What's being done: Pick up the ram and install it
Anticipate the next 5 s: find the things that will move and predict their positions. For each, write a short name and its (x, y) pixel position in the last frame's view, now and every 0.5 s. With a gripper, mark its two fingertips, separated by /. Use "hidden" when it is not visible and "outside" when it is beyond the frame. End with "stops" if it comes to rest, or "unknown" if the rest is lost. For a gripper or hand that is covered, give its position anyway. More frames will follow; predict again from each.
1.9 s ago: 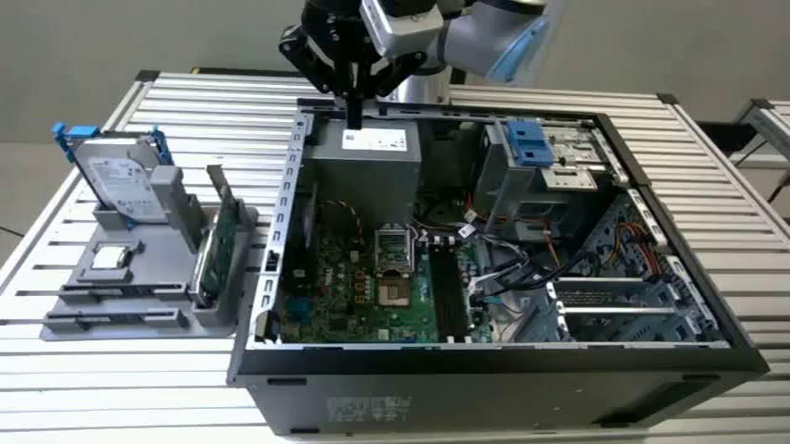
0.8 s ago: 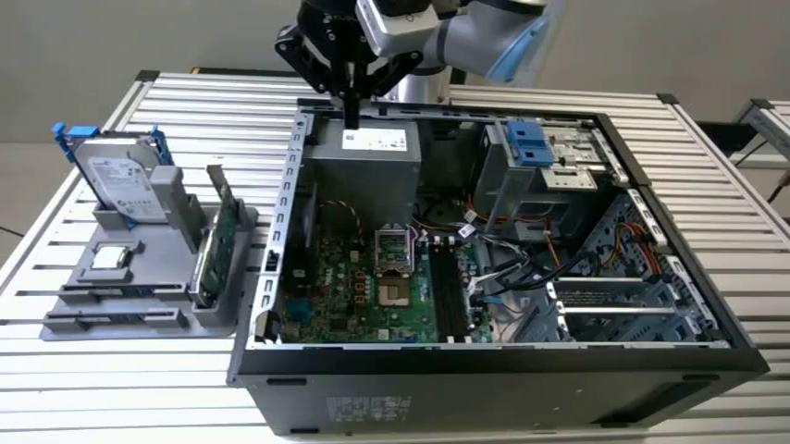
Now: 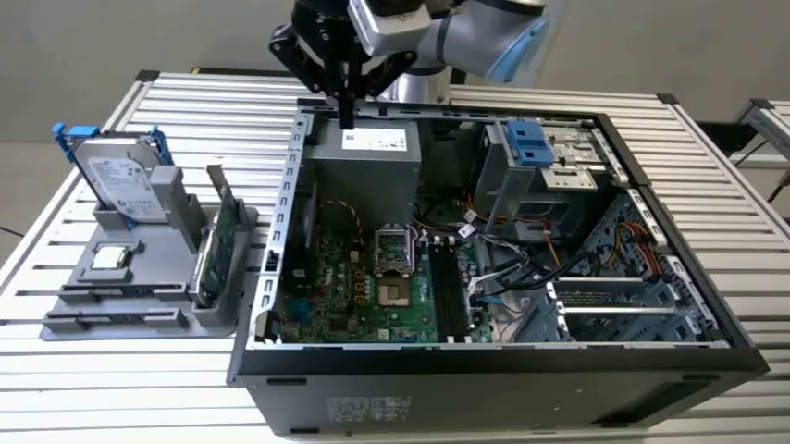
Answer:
gripper: (348, 124)/(348, 124) (345, 124)/(345, 124) (342, 124)/(342, 124) (340, 124)/(340, 124) (339, 124)/(339, 124) (337, 124)/(337, 124) (334, 124)/(334, 124) (331, 124)/(331, 124) (328, 124)/(328, 124) stops

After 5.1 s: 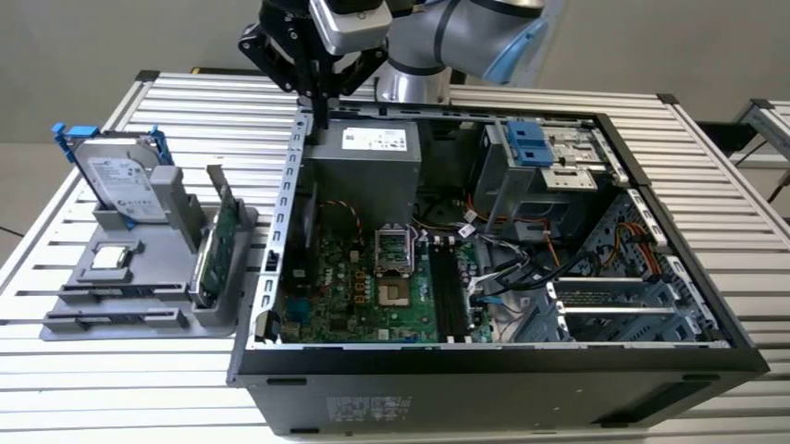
gripper: (323, 123)/(323, 123) (321, 123)/(321, 123) (319, 123)/(319, 123) (317, 123)/(317, 123) (314, 123)/(314, 123) (311, 123)/(311, 123) (306, 123)/(306, 123) (300, 123)/(300, 123) (294, 123)/(294, 123) (286, 122)/(286, 122) (277, 122)/(277, 122)

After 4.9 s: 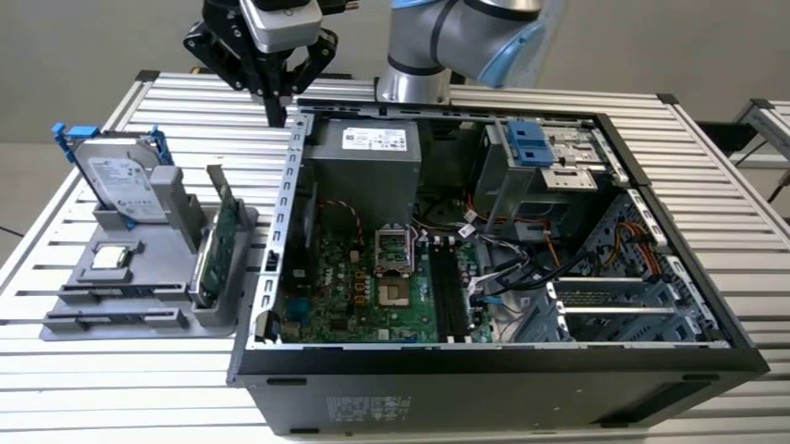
gripper: (278, 122)/(278, 122) (271, 122)/(271, 122) (262, 122)/(262, 122) (254, 122)/(254, 122) (245, 122)/(245, 122) (234, 121)/(234, 121) (224, 121)/(224, 121) (216, 121)/(216, 121) (213, 121)/(213, 121) (209, 121)/(209, 121) (204, 121)/(204, 121)

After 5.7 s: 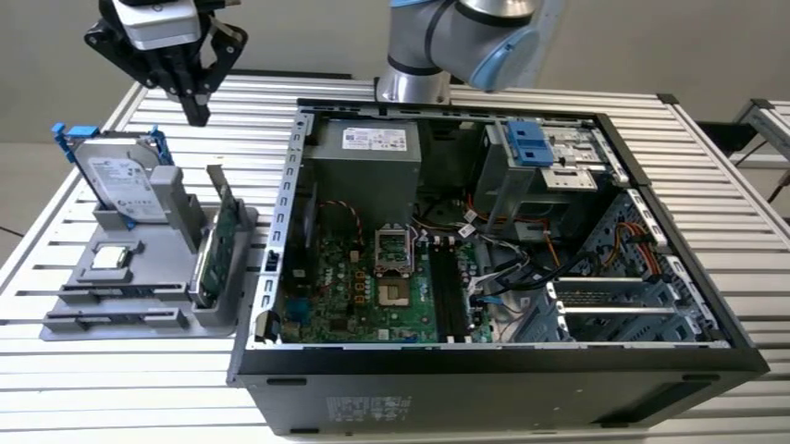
gripper: (201, 121)/(201, 121) (200, 121)/(200, 121) (200, 121)/(200, 121) (195, 121)/(195, 121) (191, 121)/(191, 121) (189, 121)/(189, 121) (186, 121)/(186, 121) (183, 121)/(183, 121) (176, 121)/(176, 121) (167, 120)/(167, 120) (156, 120)/(156, 120)

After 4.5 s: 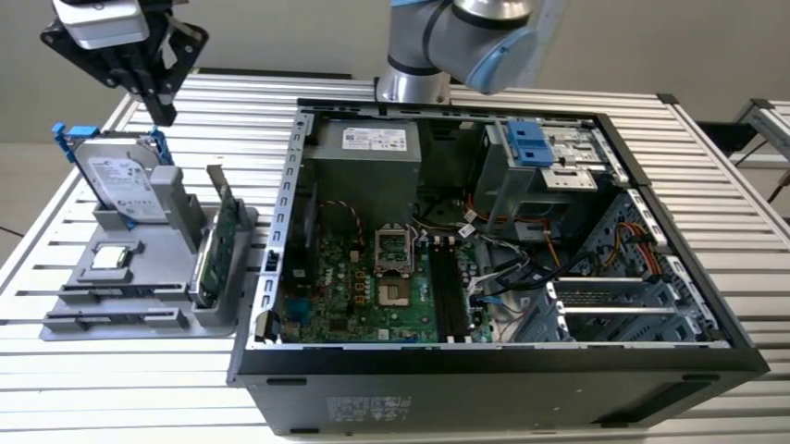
gripper: (167, 120)/(167, 120) (156, 120)/(156, 120) (145, 120)/(145, 120) (135, 120)/(135, 120) (128, 120)/(128, 120) (120, 119)/(120, 119) (112, 119)/(112, 119) (105, 119)/(105, 119) (98, 119)/(98, 119) stops

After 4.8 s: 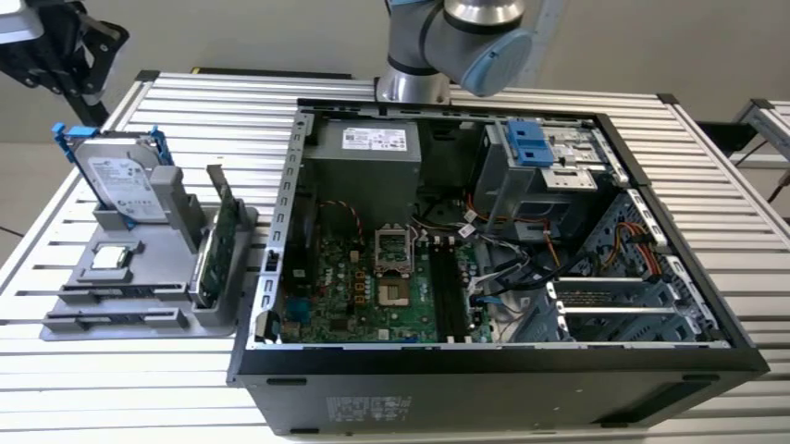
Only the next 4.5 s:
gripper: (97, 121)/(97, 121) (94, 124)/(94, 124) (92, 128)/(92, 128) (89, 132)/(89, 132) (86, 137)/(86, 137) (82, 142)/(82, 142) (79, 147)/(79, 147) (75, 152)/(75, 152) (72, 157)/(72, 157) (68, 163)/(68, 163)

